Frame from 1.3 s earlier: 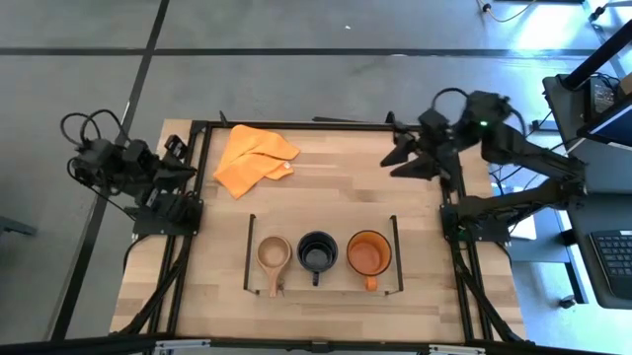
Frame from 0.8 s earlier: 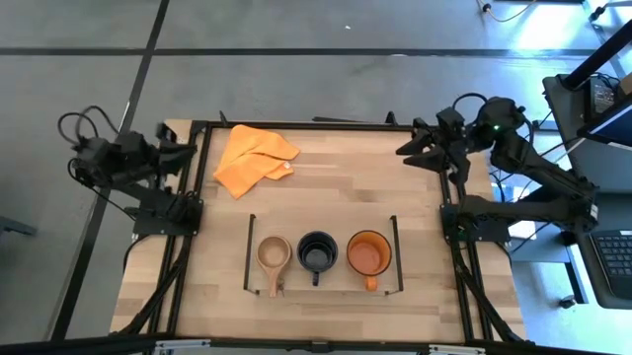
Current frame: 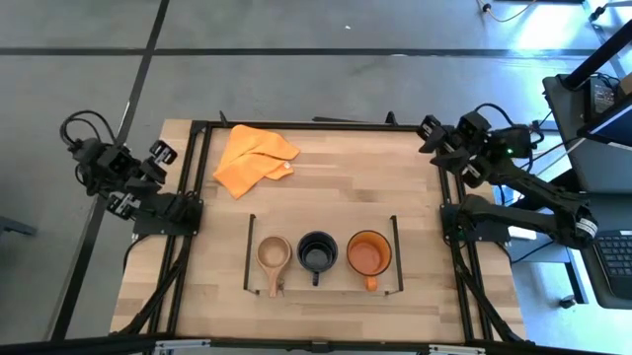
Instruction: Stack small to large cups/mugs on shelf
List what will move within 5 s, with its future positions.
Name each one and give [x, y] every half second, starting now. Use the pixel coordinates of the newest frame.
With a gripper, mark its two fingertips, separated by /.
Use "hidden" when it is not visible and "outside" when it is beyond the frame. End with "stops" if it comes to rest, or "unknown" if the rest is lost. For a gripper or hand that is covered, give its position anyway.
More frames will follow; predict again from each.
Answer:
robot's left gripper: [162, 183]/[160, 186] [186, 191]/[184, 194] [197, 199]/[195, 201] [204, 196]/[203, 199] [221, 187]/[220, 189] [222, 183]/[222, 185] [226, 182]/[226, 184] [234, 185]/[233, 187] [242, 189]/[242, 191] [246, 194]/[247, 196] [247, 199]/[247, 200]
robot's right gripper: [431, 160]/[420, 149] [429, 162]/[418, 153] [429, 166]/[418, 156] [424, 169]/[414, 159] [423, 144]/[416, 134] [443, 180]/[434, 169] [438, 182]/[431, 173] [423, 187]/[417, 178] [408, 189]/[403, 182] [400, 197]/[397, 189] [398, 199]/[395, 192]

